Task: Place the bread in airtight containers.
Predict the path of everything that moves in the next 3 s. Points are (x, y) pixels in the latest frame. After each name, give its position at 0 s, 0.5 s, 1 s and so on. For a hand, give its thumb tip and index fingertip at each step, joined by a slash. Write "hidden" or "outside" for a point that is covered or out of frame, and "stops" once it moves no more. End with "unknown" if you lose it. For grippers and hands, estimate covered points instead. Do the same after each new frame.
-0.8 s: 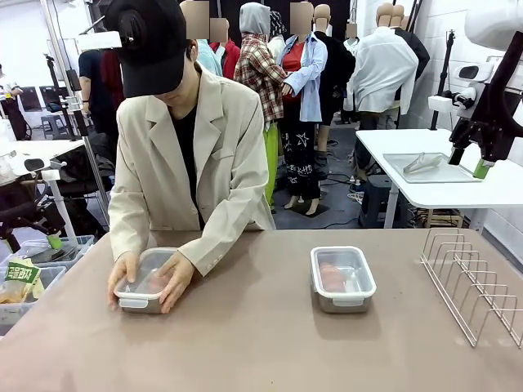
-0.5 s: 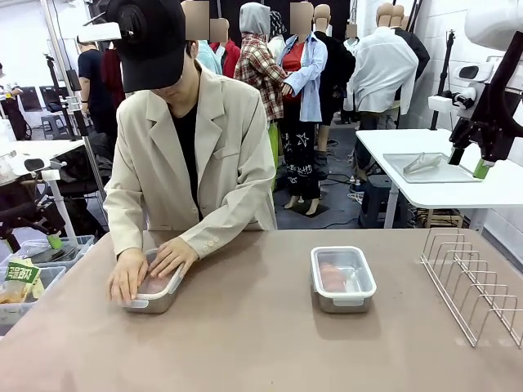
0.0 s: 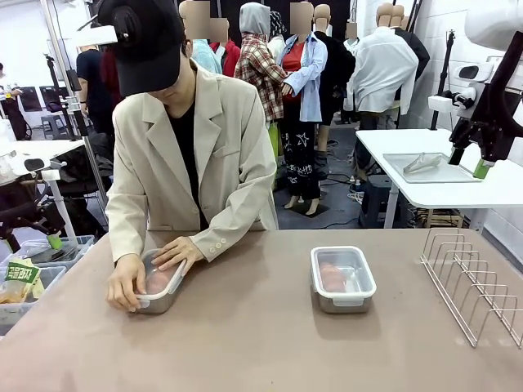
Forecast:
human hand on the left: (143, 292)/(138, 307) (145, 283)/(129, 296) (169, 226)/(159, 227) outside outside outside outside
human hand on the right: (156, 253)/(152, 263) (163, 248)/(160, 259) (274, 216)/(280, 220) outside outside outside outside

